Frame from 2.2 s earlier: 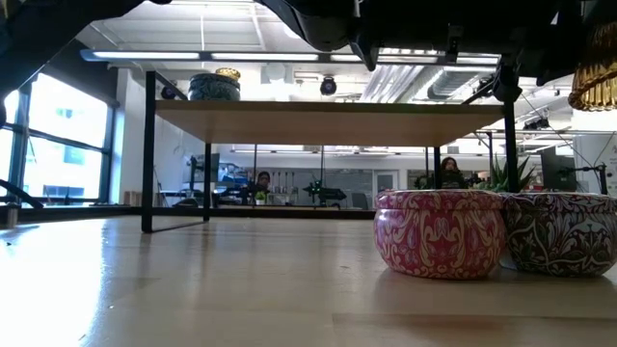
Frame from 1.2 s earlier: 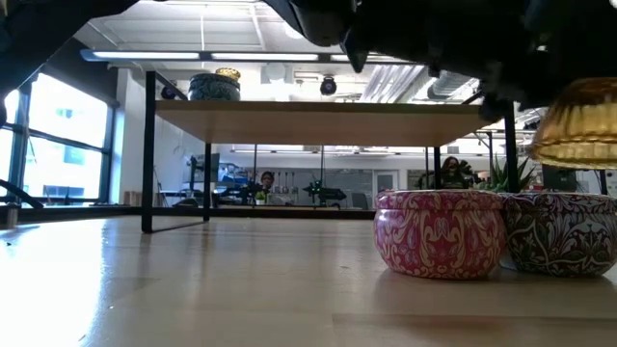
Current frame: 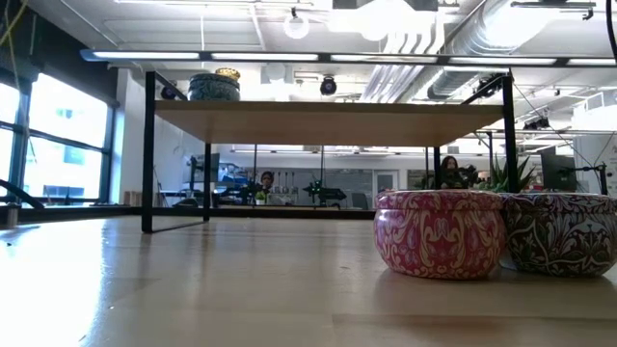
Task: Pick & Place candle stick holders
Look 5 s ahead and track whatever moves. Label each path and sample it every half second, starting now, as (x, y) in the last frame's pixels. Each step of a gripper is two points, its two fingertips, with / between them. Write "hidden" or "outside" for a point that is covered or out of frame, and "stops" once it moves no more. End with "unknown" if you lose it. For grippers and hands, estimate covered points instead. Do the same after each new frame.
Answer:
amber glass candlestick holder: hidden hidden (344, 27) (316, 40) (312, 58) (308, 75) (312, 64) (316, 52) (312, 56) (308, 72) (310, 82)
robot's left gripper: outside outside (361, 14)/(369, 5) (338, 24)/(345, 14) (337, 54)/(344, 46) (323, 59)/(333, 53) (323, 51)/(333, 45) (340, 42)/(352, 38) (323, 37)/(336, 34) (314, 61)/(327, 58) (317, 70)/(330, 66)

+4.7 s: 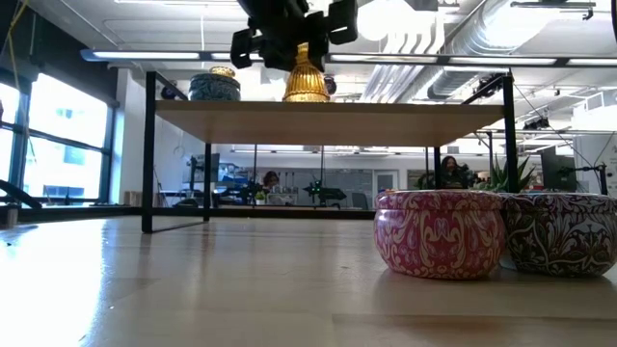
amber glass candlestick holder: (306, 77) (313, 86) (316, 95) (315, 97) (323, 95) (329, 93) stops
robot's left gripper: (313, 64)/(326, 60) (318, 76)/(330, 73) (322, 90)/(335, 87) (321, 92)/(337, 89) (329, 80)/(355, 74) (329, 60)/(356, 54) outside outside outside outside outside

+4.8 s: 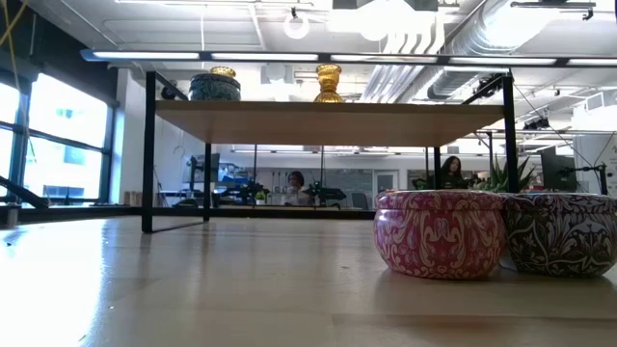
robot's left gripper: outside outside outside outside outside outside outside outside outside (387, 79)/outside (391, 132)/(412, 83)

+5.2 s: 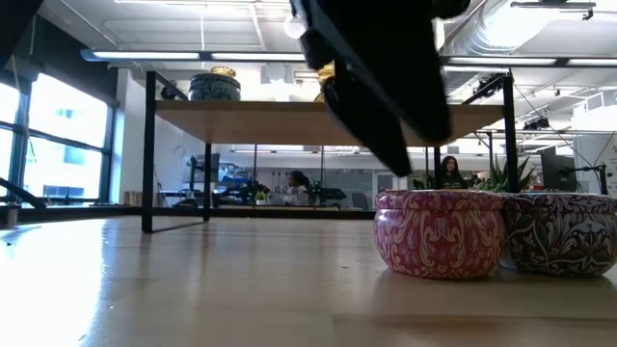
pink patterned candle tin: (440, 234) (444, 235) (456, 237) (456, 235) (443, 233) (406, 176) (365, 52) (344, 9) (335, 25) (324, 60) (314, 86)
robot's left gripper: (402, 149)/(428, 101) (421, 199)/(446, 165) (451, 229)/(490, 192) (484, 237)/(527, 208) (482, 239)/(513, 213) (416, 196)/(428, 178) (380, 77)/(389, 19) (368, 16)/outside (347, 51)/(360, 28) (340, 69)/(352, 51) (328, 107)/(339, 96)

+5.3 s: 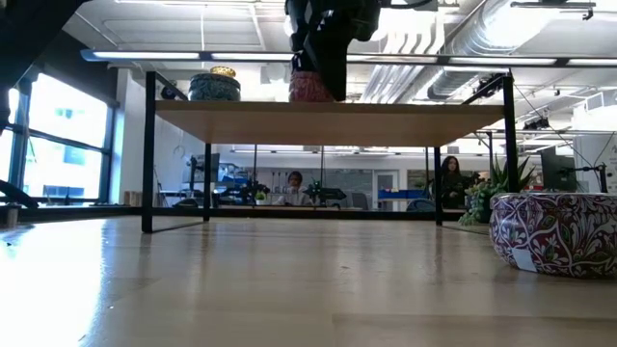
robot's left gripper: (329, 106)/(339, 93) (327, 103)/(336, 92) (327, 103)/(337, 94) (326, 103)/(335, 96) (329, 103)/(340, 96) (334, 101)/(346, 95) (351, 78)/(364, 65) outside outside outside outside

